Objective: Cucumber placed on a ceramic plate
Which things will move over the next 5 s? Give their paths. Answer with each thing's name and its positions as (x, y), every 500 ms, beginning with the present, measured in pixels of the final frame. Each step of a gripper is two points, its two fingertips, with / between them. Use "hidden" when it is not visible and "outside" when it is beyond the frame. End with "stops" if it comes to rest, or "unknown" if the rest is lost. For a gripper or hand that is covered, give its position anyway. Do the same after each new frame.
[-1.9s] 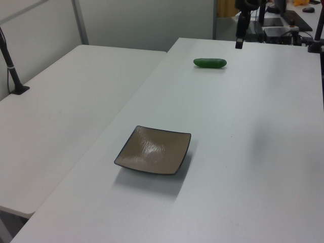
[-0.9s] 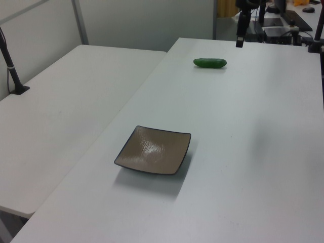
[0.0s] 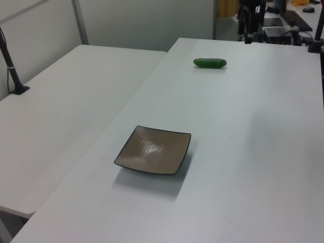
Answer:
green cucumber: (210, 63) (210, 63) (210, 63) (210, 63) (210, 63) (210, 63) (210, 63) (210, 63) (210, 63) (209, 60) (210, 50)
gripper: (242, 35)/(248, 44) (245, 37)/(252, 45) (245, 27)/(248, 37) (240, 15)/(237, 27) (228, 24)/(223, 33) (220, 39)/(213, 49) (216, 52)/(209, 62) (215, 55)/(208, 65) (212, 61)/(209, 65) (212, 61)/(209, 65) (212, 48)/(209, 52)

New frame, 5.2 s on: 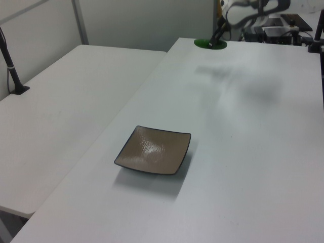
green cucumber: (211, 44) (214, 35) (211, 39) (201, 54) (186, 77) (168, 108) (161, 132) (161, 148) (160, 151) stops
gripper: (213, 43)/(210, 47) (215, 35)/(213, 38) (213, 38)/(211, 41) (203, 56)/(200, 59) (186, 80)/(182, 83) (169, 110)/(164, 114) (162, 132)/(158, 138) (162, 146)/(159, 153) (165, 140)/(157, 154) (167, 116)/(159, 128) (206, 74)/(196, 87)

